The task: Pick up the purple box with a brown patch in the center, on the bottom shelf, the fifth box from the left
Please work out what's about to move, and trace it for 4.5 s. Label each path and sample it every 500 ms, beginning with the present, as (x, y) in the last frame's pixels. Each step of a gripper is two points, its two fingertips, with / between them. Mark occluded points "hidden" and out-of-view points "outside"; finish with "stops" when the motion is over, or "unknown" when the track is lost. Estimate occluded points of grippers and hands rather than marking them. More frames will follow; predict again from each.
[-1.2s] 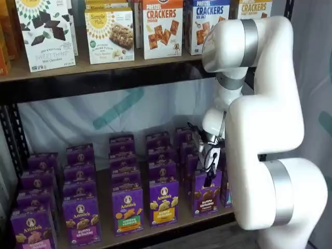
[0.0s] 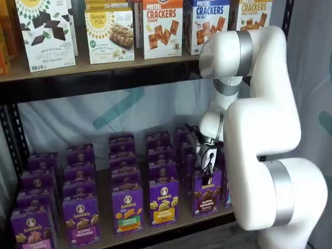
purple box with brown patch: (206, 193) (206, 193) (206, 193) (206, 193) (206, 193) (206, 193) (206, 194) (205, 196) (207, 199) (210, 201)
gripper: (205, 185)/(203, 173) (205, 189)/(203, 176) (205, 191)/(203, 179) (205, 191)/(204, 180) (203, 190)/(203, 183) (203, 190)/(203, 184) (202, 190)/(202, 185) (202, 192)/(201, 186) (203, 194)/(202, 188) (205, 195)/(204, 189)

